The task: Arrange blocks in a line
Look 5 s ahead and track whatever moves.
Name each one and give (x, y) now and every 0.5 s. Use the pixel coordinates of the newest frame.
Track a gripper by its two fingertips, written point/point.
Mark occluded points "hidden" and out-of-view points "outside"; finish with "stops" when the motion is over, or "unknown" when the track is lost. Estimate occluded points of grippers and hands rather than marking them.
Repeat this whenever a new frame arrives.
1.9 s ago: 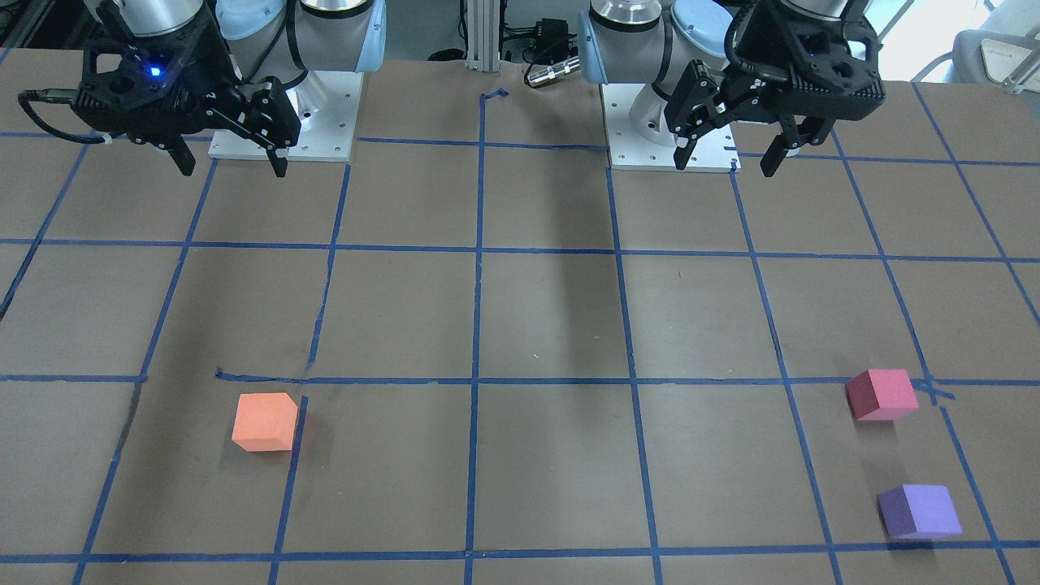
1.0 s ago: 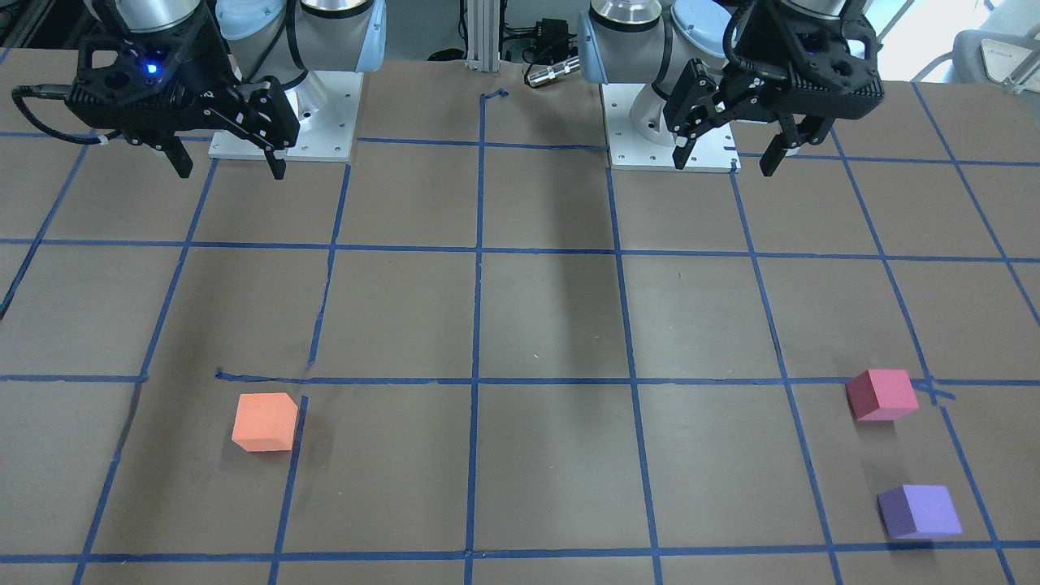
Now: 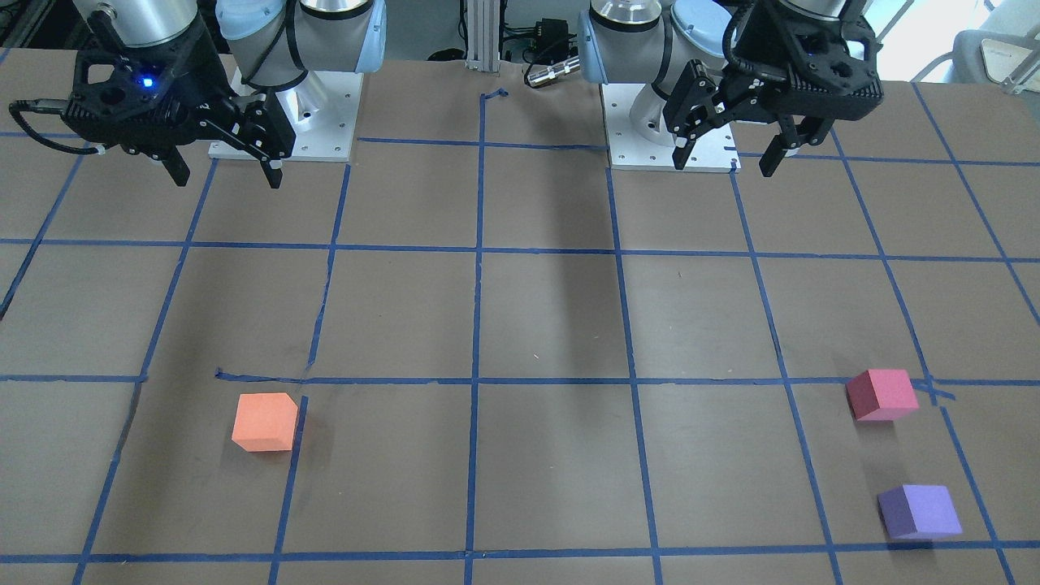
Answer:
orange block: (265, 422) (265, 422) (265, 422) (265, 422) (265, 422) (266, 422) (268, 422) (308, 421) (402, 421) (458, 426) (497, 429)
robot's right gripper: (275, 184)/(190, 182) (275, 216)/(193, 214) (277, 328)/(201, 326) (292, 407)/(223, 404) (299, 421)/(234, 418) (298, 432)/(236, 429) (288, 435)/(249, 433) (334, 435)/(292, 435) (432, 428)/(391, 433) (505, 434)/(467, 439) (516, 437)/(479, 440)

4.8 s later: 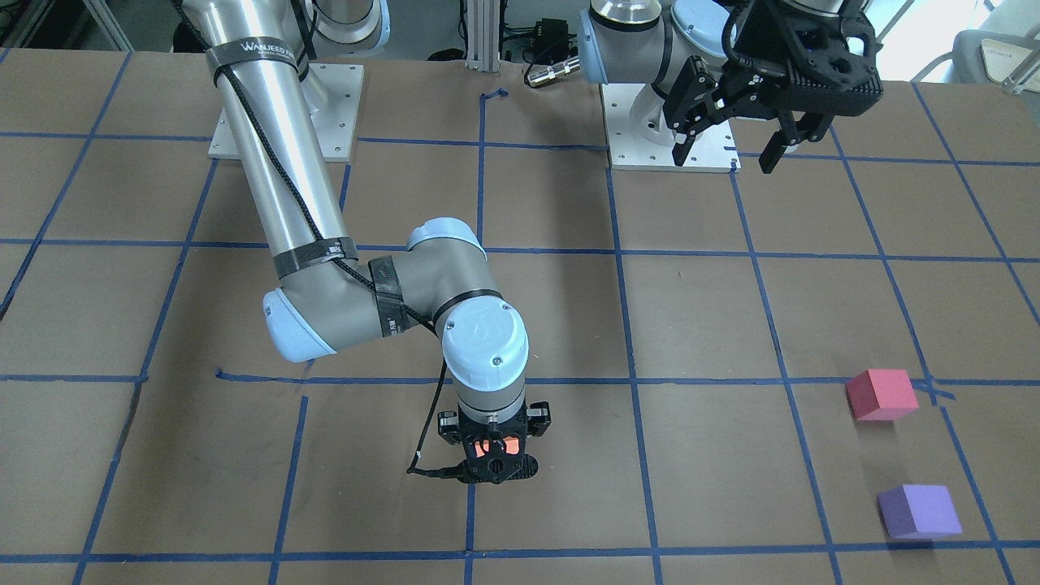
robot's left gripper: (759, 168)/(680, 162) (760, 168)/(681, 161) (760, 168)/(681, 161) (759, 169)/(681, 162) (760, 169)/(682, 162) (760, 169)/(681, 162) (761, 169)/(682, 162) (761, 169)/(682, 162) (755, 190)/(678, 184) (735, 236)/(659, 230) (627, 350)/(554, 345)
robot's right gripper: (515, 436)/(478, 440) (518, 438)/(479, 439) (531, 434)/(469, 434) (503, 387)/(434, 384) (436, 294)/(358, 286) (360, 260)/(285, 255) (283, 257)/(203, 249) (274, 229)/(191, 220) (271, 209)/(187, 200) (271, 199)/(188, 190) (274, 198)/(190, 189)

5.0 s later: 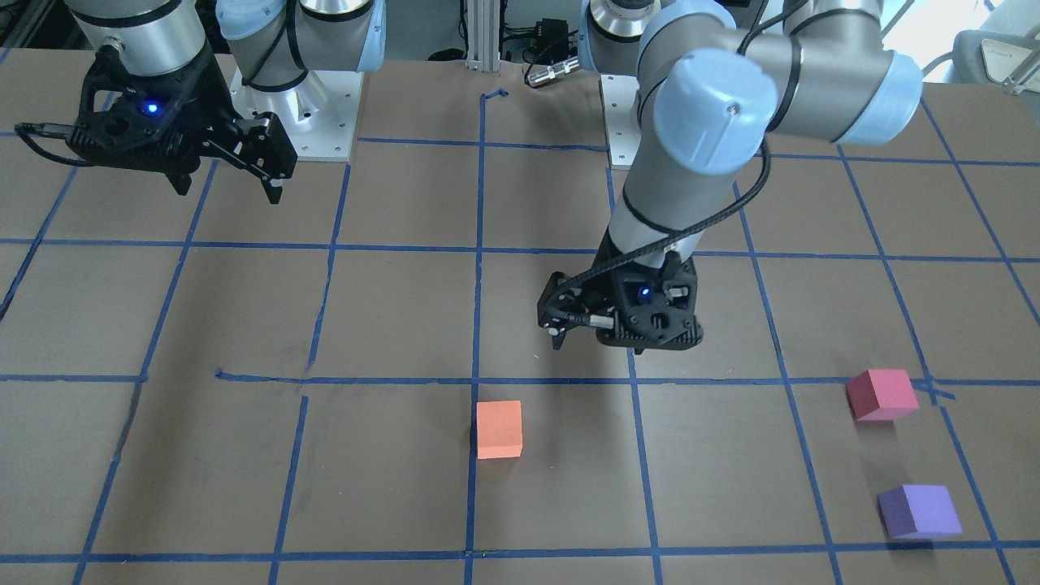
orange block: (499, 429) (499, 429) (499, 429) (499, 429) (499, 429) (536, 433) (602, 441) (668, 448) (765, 446) (890, 436) (935, 439)
robot's left gripper: (631, 346)/(558, 341) (556, 409)/(487, 404) (534, 422)/(468, 420) (531, 421)/(468, 422) (531, 422)/(469, 424) (519, 422)/(471, 424) (517, 421)/(480, 423) (647, 443)/(609, 450) (829, 424)/(793, 433) (940, 419)/(904, 425) (946, 434)/(910, 436)

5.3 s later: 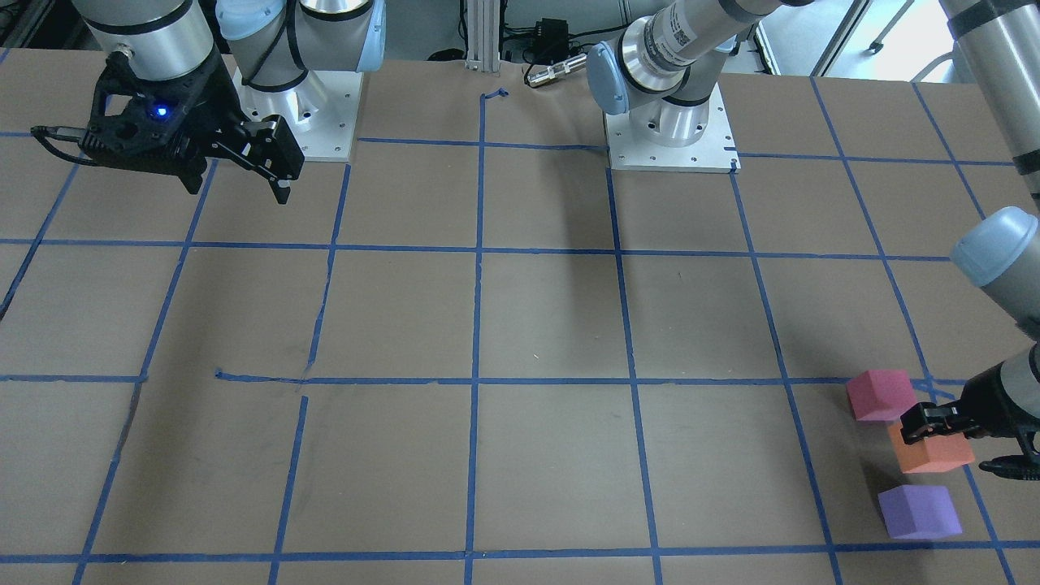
orange block: (930, 445) (925, 447) (918, 449) (912, 451) (905, 453) stops
robot's left gripper: (940, 437)/(904, 437) (935, 441)/(899, 440) (928, 449)/(893, 447) (923, 447)/(889, 445) (915, 449)/(881, 447) (908, 450)/(876, 449) (927, 443)/(870, 440) (943, 384)/(883, 380) (960, 254)/(894, 252) (897, 203)/(822, 212) (786, 183)/(701, 184)

